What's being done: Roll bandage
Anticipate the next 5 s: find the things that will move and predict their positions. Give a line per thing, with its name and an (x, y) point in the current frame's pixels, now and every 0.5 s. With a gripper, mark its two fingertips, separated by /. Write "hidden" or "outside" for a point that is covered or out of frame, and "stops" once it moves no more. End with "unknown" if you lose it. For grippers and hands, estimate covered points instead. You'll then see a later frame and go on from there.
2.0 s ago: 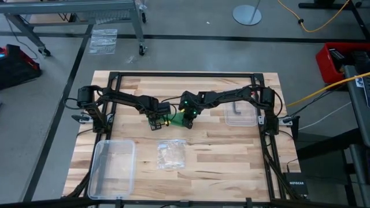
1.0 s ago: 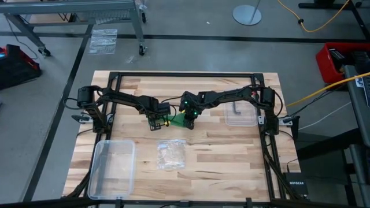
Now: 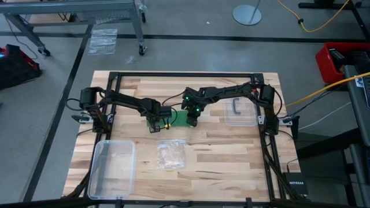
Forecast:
green bandage: (169, 118) (169, 117) (169, 117) (171, 117) (171, 116) (171, 116) (169, 116) (167, 115) (165, 115) stops
robot's left gripper: (152, 117)/(152, 117) (155, 113)/(155, 113) (156, 112)/(156, 112) (148, 113)/(148, 113) (147, 118)/(147, 118) (149, 120)/(149, 120) (143, 119)/(143, 119) stops
robot's right gripper: (190, 122)/(190, 122) (190, 118)/(190, 118) (188, 117)/(188, 117) (197, 114)/(197, 114) (204, 118)/(204, 118) (199, 116)/(199, 116) (189, 112)/(189, 112) (192, 111)/(192, 111) (184, 113)/(184, 113) (178, 114)/(178, 114) (185, 113)/(185, 113)

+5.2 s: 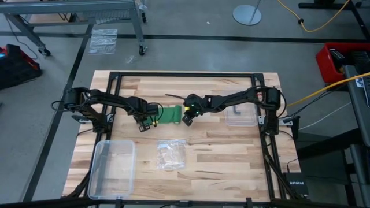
green bandage: (162, 115) (161, 115) (160, 115) (158, 115) (160, 115) (162, 115) (168, 115) (180, 117) (185, 118) stops
robot's left gripper: (141, 118)/(141, 118) (141, 118)/(141, 118) (146, 115)/(146, 115) (158, 110)/(158, 110) (165, 115)/(165, 115) (171, 117)/(171, 117) (181, 117)/(181, 117) (194, 115)/(194, 115) (200, 113)/(200, 113) (199, 113)/(199, 113) (195, 114)/(195, 114)
robot's right gripper: (185, 114)/(185, 114) (172, 113)/(172, 113) (173, 109)/(173, 109) (188, 105)/(188, 105) (197, 109)/(197, 109) (199, 110)/(199, 110) (201, 109)/(201, 109) (207, 104)/(207, 104) (212, 100)/(212, 100) (219, 92)/(219, 92) (226, 97)/(226, 97)

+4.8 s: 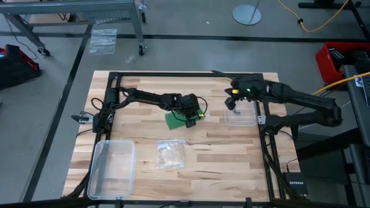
robot's left gripper: (195, 114)/(195, 114) (193, 115)/(193, 115) (178, 118)/(178, 118) (171, 120)/(171, 120) (163, 121)/(163, 121) (158, 124)/(158, 124) (146, 125)/(146, 125) (160, 118)/(160, 118) (159, 120)/(159, 120) (163, 124)/(163, 124) (162, 126)/(162, 126)
robot's right gripper: (226, 91)/(226, 91) (219, 104)/(219, 104) (207, 107)/(208, 107) (197, 110)/(197, 110) (198, 112)/(199, 112) (199, 112)/(199, 112) (199, 112)/(199, 111) (199, 112)/(199, 111) (198, 111)/(199, 111) (196, 111)/(197, 111) (200, 107)/(200, 107)

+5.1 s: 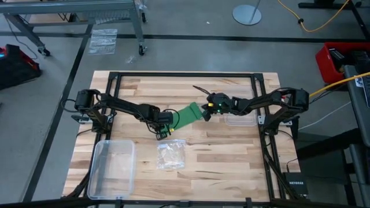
green bandage: (180, 118) (180, 118) (180, 118) (180, 118) (179, 118) (179, 119) (176, 120) (173, 121) (173, 121) (171, 122) (169, 123)
robot's left gripper: (162, 126)/(162, 126) (161, 127)/(161, 127) (161, 127)/(161, 127) (161, 127)/(161, 127) (157, 127)/(157, 127) (157, 127)/(157, 127) (157, 127)/(157, 127) (155, 127)/(155, 127) (153, 129)/(153, 129) stops
robot's right gripper: (202, 107)/(202, 107) (204, 109)/(204, 109) (203, 110)/(203, 110) (200, 112)/(200, 112) (195, 106)/(195, 106) (202, 108)/(203, 108) (193, 113)/(193, 113) (192, 113)/(192, 113) (193, 114)/(193, 114) (188, 119)/(188, 119) (178, 122)/(178, 122)

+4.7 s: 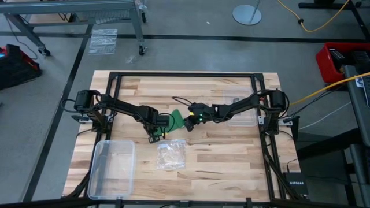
green bandage: (170, 122) (168, 123) (167, 123) (165, 124) (163, 126) (161, 128) (159, 129) (159, 129) (157, 130) stops
robot's left gripper: (153, 130)/(153, 130) (153, 130)/(153, 130) (153, 130)/(153, 130) (153, 130)/(153, 130) (152, 131)/(152, 131) (151, 132)/(151, 132) (152, 131)/(152, 131) (165, 127)/(165, 127) (166, 119)/(166, 119) (159, 124)/(159, 124) (146, 130)/(146, 130)
robot's right gripper: (184, 120)/(184, 120) (182, 117)/(182, 117) (183, 120)/(183, 120) (171, 125)/(171, 125) (179, 121)/(179, 121) (170, 127)/(171, 127) (167, 127)/(168, 127) (168, 122)/(168, 122) (174, 114)/(174, 114) (178, 111)/(178, 111) (180, 112)/(180, 112)

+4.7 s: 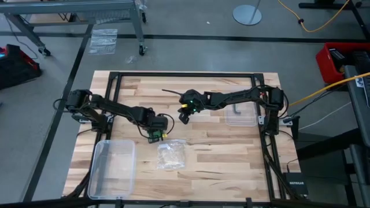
green bandage: (155, 131) (155, 131) (155, 131) (152, 133) (149, 134) stops
robot's left gripper: (154, 127)/(154, 127) (146, 131)/(146, 131) (165, 124)/(165, 124) (156, 124)/(156, 124) (140, 135)/(140, 135) (151, 133)/(151, 133) (157, 126)/(158, 128) (154, 118)/(154, 123) stops
robot's right gripper: (179, 111)/(179, 111) (180, 112)/(180, 112) (179, 112)/(179, 112) (180, 112)/(180, 112) (180, 112)/(180, 112) (180, 113)/(180, 113) (180, 115)/(181, 113) (186, 137)/(188, 134) (195, 150)/(198, 146) (188, 155)/(192, 151) (182, 161)/(186, 158)

